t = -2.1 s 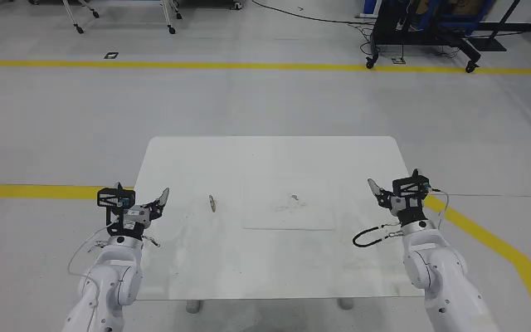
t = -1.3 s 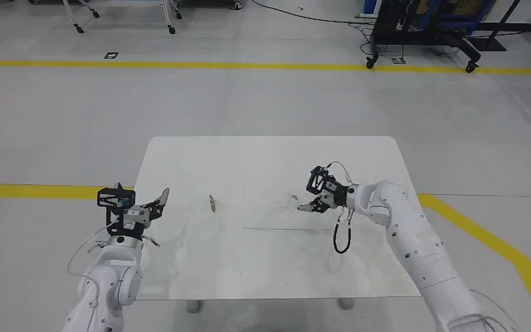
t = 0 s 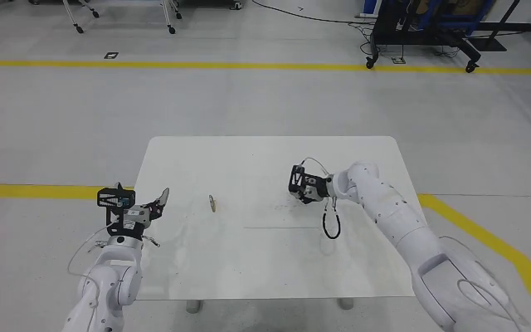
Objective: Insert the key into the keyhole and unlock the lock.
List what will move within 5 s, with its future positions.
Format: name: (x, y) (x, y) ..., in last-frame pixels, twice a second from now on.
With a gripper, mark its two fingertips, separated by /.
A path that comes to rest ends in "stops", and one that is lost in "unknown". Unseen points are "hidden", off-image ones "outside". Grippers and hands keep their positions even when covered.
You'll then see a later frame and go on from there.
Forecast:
small silver key: (295, 197) (293, 196) (295, 197) (276, 189) (270, 180) (264, 180) (261, 179) (258, 181) (254, 180) (245, 181) (241, 193)
robot's left gripper: (120, 185)/(173, 191) (120, 185)/(173, 191) (120, 185)/(173, 191) (190, 173)/(226, 194) (225, 183)/(242, 209) (234, 176)/(214, 188) (253, 180)/(248, 190) (256, 180)/(253, 187) (254, 180)/(254, 180) (239, 176)/(239, 176) (242, 194)/(242, 194)
robot's right gripper: (290, 194)/(290, 194) (290, 194)/(290, 194) (299, 196)/(299, 196) (276, 183)/(276, 182) (278, 174)/(278, 174) (269, 171)/(269, 171) (269, 170)/(268, 169) (263, 172)/(263, 172) (261, 174)/(261, 174) (270, 183)/(259, 173) (259, 212)/(268, 189)

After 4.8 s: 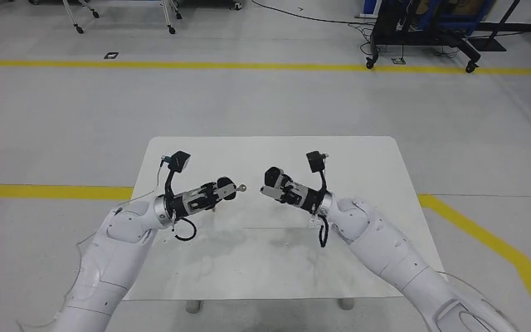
small silver key: (239, 188) (244, 200) (249, 208) (251, 210) (258, 203) (284, 188) (301, 182) (305, 181) (309, 181) stops
robot's left gripper: (237, 186)/(237, 187) (245, 199)/(245, 200) (246, 205)/(246, 205) (249, 209)/(249, 209) (243, 199)/(243, 208) (204, 184)/(234, 210) (204, 190)/(230, 205) (209, 197)/(223, 202) (214, 201)/(215, 201) (205, 197)/(225, 205) (215, 201)/(216, 201)
robot's right gripper: (263, 191)/(266, 174) (264, 220)/(266, 199) (253, 216)/(253, 210) (251, 212)/(251, 209) (252, 209)/(252, 209) (291, 186)/(291, 186) (312, 182)/(312, 181) stops

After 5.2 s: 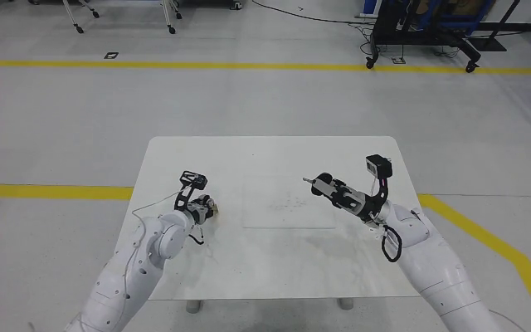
small silver key: (309, 181) (309, 181) (300, 169) (287, 162) (274, 165) (264, 166) (254, 167) (252, 175) (257, 188) (260, 191) (262, 197)
brass padlock: (213, 207) (222, 196) (229, 195) (235, 194) (235, 194) (239, 188) (242, 181) (246, 183) (249, 188) stops
robot's left gripper: (212, 202)/(213, 202) (222, 189)/(222, 190) (233, 188)/(233, 188) (237, 186)/(237, 186) (243, 190)/(243, 190) (252, 181)/(252, 181) (254, 174)/(254, 174) (255, 178)/(255, 178) (257, 183)/(257, 183) stops
robot's right gripper: (312, 181)/(312, 181) (312, 181)/(312, 181) (299, 165)/(299, 165) (296, 161)/(296, 160) (270, 165)/(270, 165) (269, 159)/(269, 159) (253, 168)/(253, 167) (247, 176)/(247, 175) (256, 189)/(256, 189) (255, 185)/(255, 185) (263, 203)/(263, 203)

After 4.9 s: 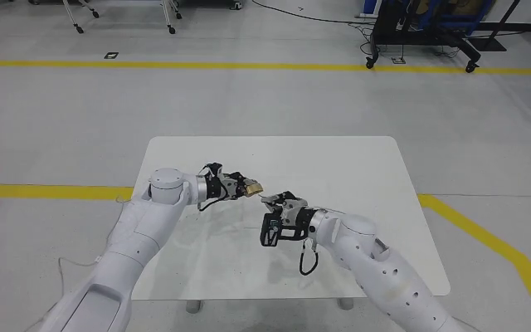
small silver key: (263, 198) (260, 197) (257, 196) (258, 194) (256, 193) (255, 188) (255, 182) (255, 177) (255, 178) (258, 177) (261, 176)
brass padlock: (252, 188) (252, 187) (251, 186) (252, 186) (252, 187) (252, 182) (251, 177) (250, 171) stops
robot's left gripper: (258, 184)/(258, 183) (257, 181)/(257, 181) (257, 182)/(257, 182) (257, 183)/(257, 182) (257, 184)/(257, 183) (256, 184)/(256, 184) (253, 178)/(254, 178) (253, 166)/(253, 166) stops
robot's right gripper: (263, 199)/(263, 198) (257, 200)/(257, 200) (257, 196)/(257, 195) (259, 194)/(259, 194) (257, 192)/(257, 192) (257, 189)/(257, 187) (255, 210)/(263, 168) (252, 215)/(273, 167) (250, 199)/(261, 170) (253, 189)/(259, 175) (257, 181)/(257, 180)

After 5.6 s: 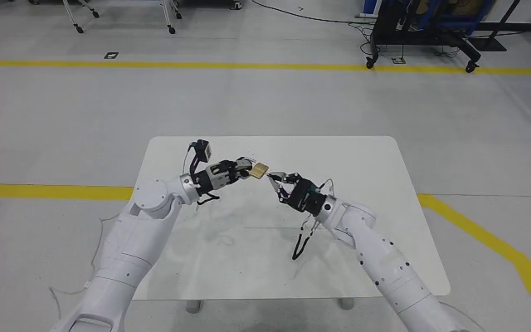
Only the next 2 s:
small silver key: (265, 173) (266, 186) (267, 198) (274, 208) (279, 211)
brass padlock: (256, 168) (260, 179) (264, 190) (270, 200) (273, 204)
robot's left gripper: (252, 161)/(252, 161) (252, 161)/(252, 161) (262, 173)/(262, 173) (274, 198)/(274, 198) (259, 198)/(281, 192)
robot's right gripper: (266, 176)/(266, 176) (278, 204)/(298, 162) (305, 207)/(334, 159) (311, 194)/(339, 153) (312, 194)/(339, 153)

